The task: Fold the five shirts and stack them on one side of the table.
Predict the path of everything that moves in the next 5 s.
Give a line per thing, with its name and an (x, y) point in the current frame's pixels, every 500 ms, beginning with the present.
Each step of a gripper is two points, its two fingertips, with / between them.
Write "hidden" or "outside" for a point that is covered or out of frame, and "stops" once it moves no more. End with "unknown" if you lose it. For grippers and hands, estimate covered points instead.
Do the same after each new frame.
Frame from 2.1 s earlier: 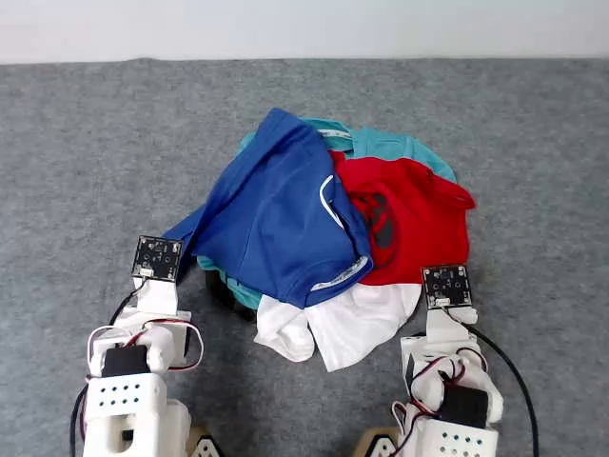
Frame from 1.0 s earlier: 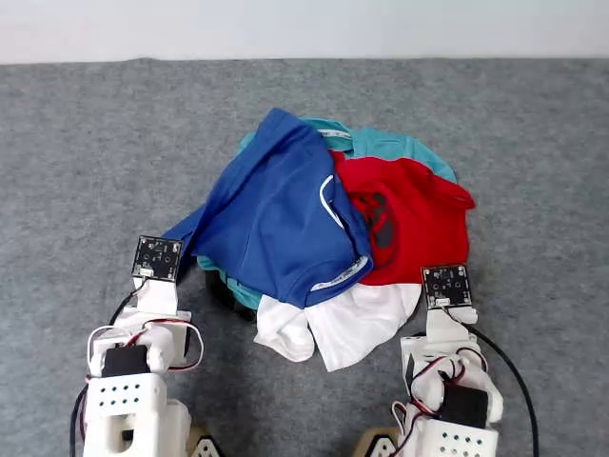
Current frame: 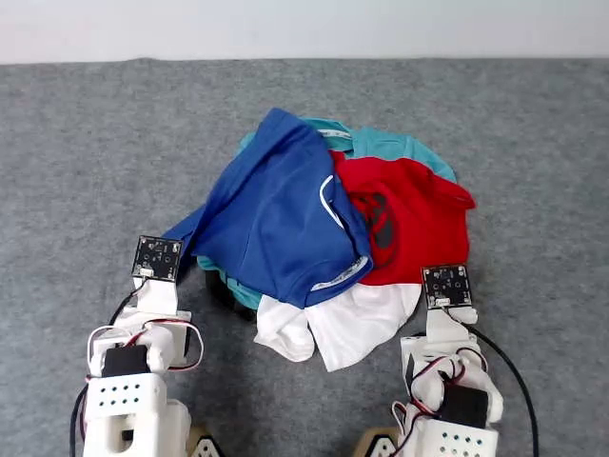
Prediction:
red shirt: (398, 219) (398, 219) (398, 219) (398, 219) (398, 219) (398, 219) (398, 219) (398, 222) (396, 219) (325, 216) (210, 217)
white shirt: (333, 290) (333, 290) (333, 290) (333, 290) (333, 290) (333, 290) (333, 290) (333, 293) (332, 291) (310, 280) (274, 265)
left gripper: (173, 295)/(164, 295) (173, 295)/(164, 295) (165, 283)/(154, 283) (156, 271)/(145, 271) (190, 253)/(178, 250) (236, 234)/(223, 226) (283, 224)/(261, 204) (310, 249)/(277, 216) (307, 240)/(289, 223) (244, 218)/(234, 211) (145, 203)/(137, 198)

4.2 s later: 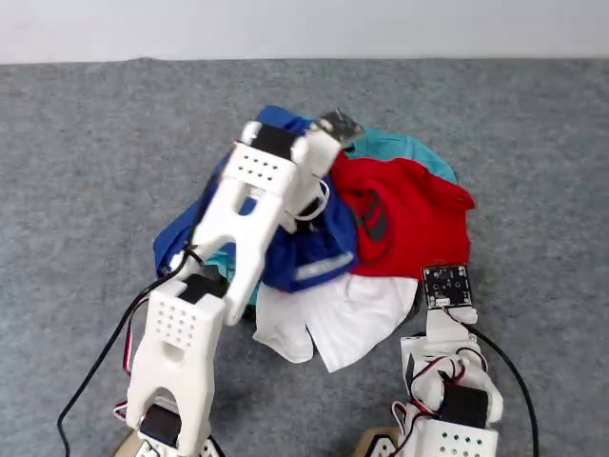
blue shirt: (266, 209) hidden hidden hidden (42, 276) (42, 282) stops
red shirt: (395, 215) (279, 216) (163, 217) (48, 218) (57, 281) (53, 297) stops
white shirt: (331, 288) (295, 274) (259, 259) (224, 244) (224, 244) (224, 244) (224, 244) (224, 244) (225, 245) (220, 236) (136, 237)
teal shirt: (331, 196) (331, 196) (331, 196) (331, 196) (331, 196) (331, 196) (331, 196) (331, 196) (332, 197) (333, 187) (225, 201)
left gripper: (303, 227)/(293, 219) (204, 212)/(195, 206) (106, 197)/(98, 192) (8, 183)/(0, 179) outside (55, 195)/(24, 190) (207, 224)/(173, 204) (286, 246)/(252, 215) (291, 256)/(276, 241) (265, 233)/(255, 224) (150, 209)/(141, 201)

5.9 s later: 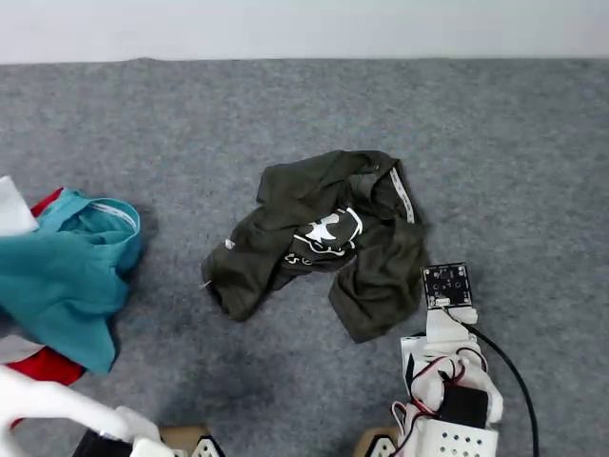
white shirt: (15, 271) (22, 303) (24, 309) stops
teal shirt: (65, 274) (63, 288) stops
left gripper: outside outside outside (13, 293)/(2, 289) (34, 288)/(21, 286) (59, 282)/(44, 282) (63, 283)/(48, 283) (63, 290)/(48, 291) (60, 300)/(46, 302) (57, 309)/(44, 314) (57, 311)/(44, 316)
right gripper: (427, 321)/(437, 321) (427, 321)/(437, 321) (427, 321)/(437, 321) (427, 321)/(437, 321) (429, 320)/(439, 320) (432, 319)/(442, 319) (450, 304)/(460, 304) (430, 301)/(446, 295) (386, 307)/(412, 289) (343, 312)/(377, 284) (346, 322)/(362, 308)

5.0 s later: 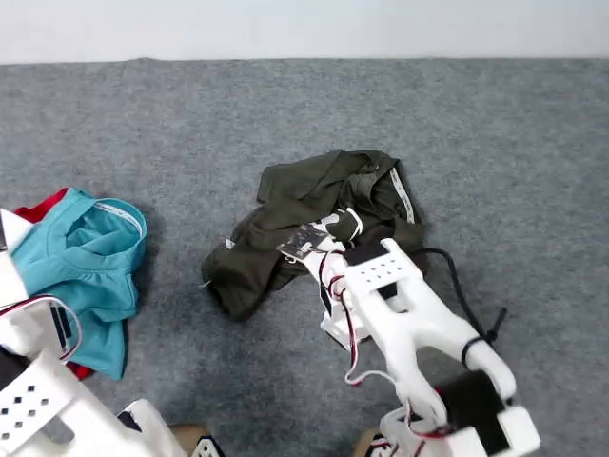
dark olive printed shirt: (325, 238) (323, 232) (320, 225) (341, 217) (356, 231) (359, 232) (369, 232) (364, 236) (351, 225) (338, 243) (345, 239)
left gripper: (57, 311)/(44, 316) (57, 311)/(44, 316) (57, 311)/(44, 316) (63, 308)/(48, 312) (192, 305)/(162, 295) (248, 317)/(215, 290) (238, 301)/(228, 295) (202, 196)/(192, 192) (151, 153)/(143, 148) (185, 165)/(174, 162) (208, 185)/(191, 177)
right gripper: (346, 322)/(362, 308) (374, 279)/(383, 271) (415, 223)/(423, 215) (513, 169)/(522, 164) (520, 198)/(529, 193) (512, 217)/(521, 213) (535, 228)/(544, 226) (555, 238)/(564, 235) (572, 211)/(582, 208) (533, 211)/(542, 207) (543, 209)/(552, 206)

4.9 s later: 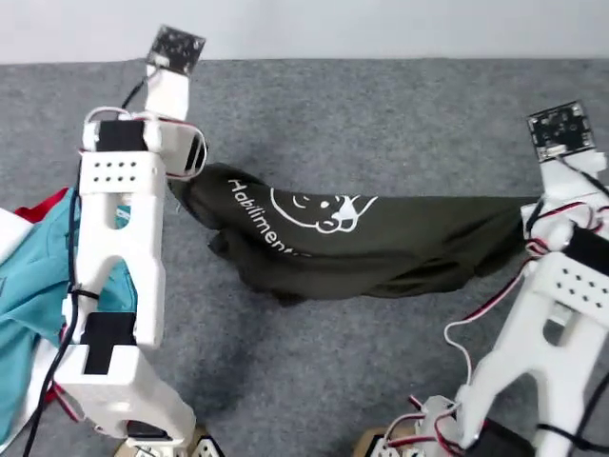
dark olive printed shirt: (343, 239) (354, 239) (364, 239) (364, 242) (364, 241) (364, 241) (367, 237) (370, 230) (350, 212) (336, 217) (323, 242)
left gripper: (193, 179)/(179, 174) (268, 208)/(242, 190) (324, 297)/(300, 268) (324, 318)/(301, 288) (324, 308)/(304, 282) (318, 298)/(306, 284) (283, 259)/(274, 252) (227, 203)/(218, 195) (167, 162)/(157, 157) (120, 147)/(108, 138) (61, 169)/(46, 161)
right gripper: (539, 208)/(548, 205) (559, 214)/(568, 211) (579, 227)/(588, 224) (575, 227)/(584, 224) (573, 227)/(582, 224) (573, 227)/(582, 224) (569, 215)/(579, 212) (563, 196)/(573, 193) (578, 166)/(591, 164) (590, 161)/(601, 161) (599, 187)/(607, 188)

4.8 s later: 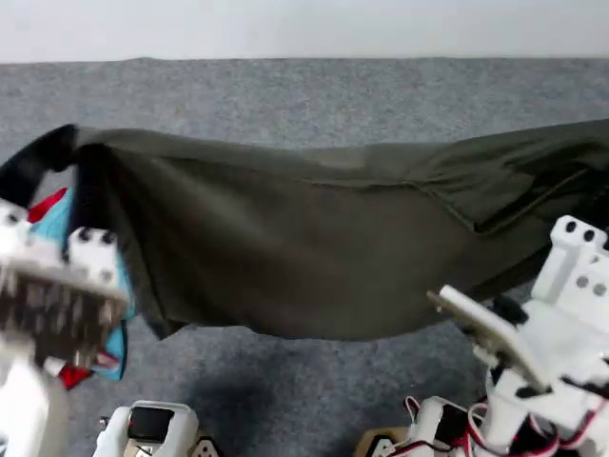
dark olive printed shirt: (328, 231) (314, 259) (319, 324) (325, 300) (324, 279) (318, 261) (314, 241) (311, 221) (307, 219) (305, 244) (303, 268)
left gripper: (88, 143)/(74, 130) (21, 208)/(4, 208) (15, 253)/(2, 255) (84, 202)/(71, 199) (132, 167)/(120, 161) (146, 147)/(134, 140) (152, 114)/(141, 108) (159, 81)/(147, 75) (167, 92)/(154, 86) (174, 170)/(161, 162) (181, 248)/(167, 238)
right gripper: (599, 167)/(607, 168) (598, 217)/(607, 219) (590, 309)/(607, 312) (555, 224)/(573, 219) (517, 158)/(534, 147) (488, 128)/(504, 118) (480, 101)/(496, 93) (473, 74)/(487, 67) (460, 94)/(473, 87) (438, 186)/(451, 177) (417, 278)/(428, 267)

